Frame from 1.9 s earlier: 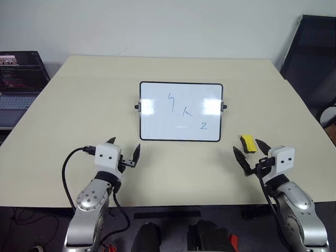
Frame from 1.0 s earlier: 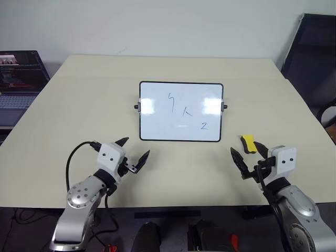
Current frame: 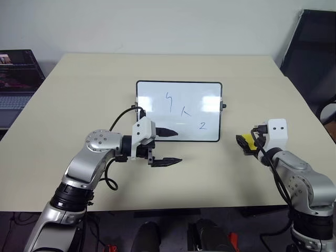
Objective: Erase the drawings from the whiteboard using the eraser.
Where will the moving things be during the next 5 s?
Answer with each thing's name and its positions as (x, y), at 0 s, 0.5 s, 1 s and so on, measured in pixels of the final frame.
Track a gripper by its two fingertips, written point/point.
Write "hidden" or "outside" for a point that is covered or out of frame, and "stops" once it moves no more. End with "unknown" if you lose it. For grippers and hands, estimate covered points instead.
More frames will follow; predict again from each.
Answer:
yellow and black eraser: (248, 144) (249, 143) (237, 133) (206, 113) (175, 92) (172, 93) (173, 96) (174, 94) (172, 94) (170, 94) (170, 97)
left gripper: (178, 134)/(182, 160) (178, 131)/(182, 156) (171, 128)/(177, 151) (154, 121)/(166, 141) (136, 114)/(154, 130) (136, 112)/(154, 128) (137, 112)/(155, 128) (138, 112)/(156, 129) (139, 113)/(156, 129) (139, 114)/(157, 130) (142, 115)/(159, 131)
right gripper: (236, 135)/(259, 131) (239, 137)/(256, 134) (228, 130)/(241, 127) (197, 112)/(210, 107) (166, 94)/(178, 88) (166, 96)/(174, 88) (168, 99)/(173, 90) (170, 99)/(173, 89) (168, 98)/(171, 88) (166, 98)/(169, 88) (165, 101)/(169, 91)

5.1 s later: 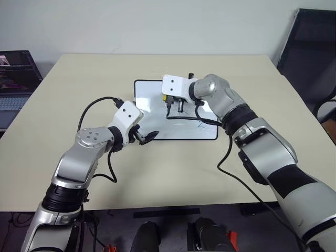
yellow and black eraser: (170, 98) (169, 94) (171, 90) (171, 94) (168, 102) (162, 102) (203, 120) (206, 122) (189, 105) (180, 103) (176, 111)
left gripper: (143, 115)/(159, 132) (143, 114)/(160, 131) (143, 113)/(160, 130) (141, 116)/(157, 133) (139, 120)/(153, 137) (138, 123)/(151, 140) (147, 122)/(160, 140) (148, 124)/(159, 143) (148, 125)/(158, 144) stops
right gripper: (165, 102)/(169, 92) (164, 98)/(167, 88) (166, 94)/(169, 85) (166, 98)/(169, 88) (164, 106)/(166, 96) (159, 107)/(162, 96) (194, 121)/(206, 116) (199, 123)/(209, 118) (184, 109)/(190, 100) (176, 107)/(180, 97) (173, 115)/(175, 105)

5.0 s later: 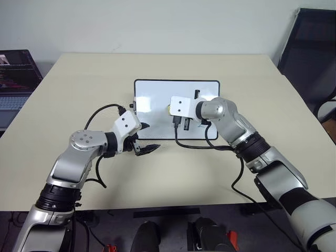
yellow and black eraser: (176, 111) (180, 112) (184, 108) (197, 110) (218, 131) (232, 145) (231, 148) (231, 147) (230, 146) (225, 144) (208, 129)
left gripper: (150, 126)/(161, 145) (151, 127)/(161, 147) (152, 128)/(162, 147) (151, 129)/(161, 149) (153, 129)/(163, 149) (159, 132)/(167, 153) (170, 138)/(175, 161) (170, 137)/(175, 161) (166, 136)/(173, 158) (151, 131)/(161, 150) (151, 131)/(161, 150)
right gripper: (173, 115)/(175, 105) (177, 117)/(179, 107) (179, 112)/(183, 102) (189, 111)/(199, 104) (210, 131)/(220, 125) (222, 144)/(234, 138) (219, 148)/(235, 138) (220, 148)/(236, 139) (221, 145)/(233, 141) (216, 143)/(228, 140) (202, 131)/(210, 124)

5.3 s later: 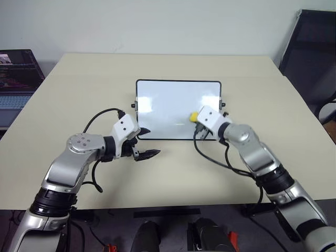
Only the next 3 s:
yellow and black eraser: (198, 120) (196, 129) (198, 124) (212, 121) (231, 130) (238, 141) (242, 139)
left gripper: (151, 131)/(161, 151) (151, 134)/(161, 154) (152, 135)/(162, 155) (159, 133)/(168, 154) (183, 133)/(188, 156) (203, 137)/(204, 162) (201, 140)/(202, 165)
right gripper: (194, 124)/(200, 114) (192, 133)/(197, 123) (195, 129)/(200, 119) (206, 123)/(215, 117) (222, 126)/(235, 125) (230, 134)/(244, 131) (231, 135)/(251, 129)

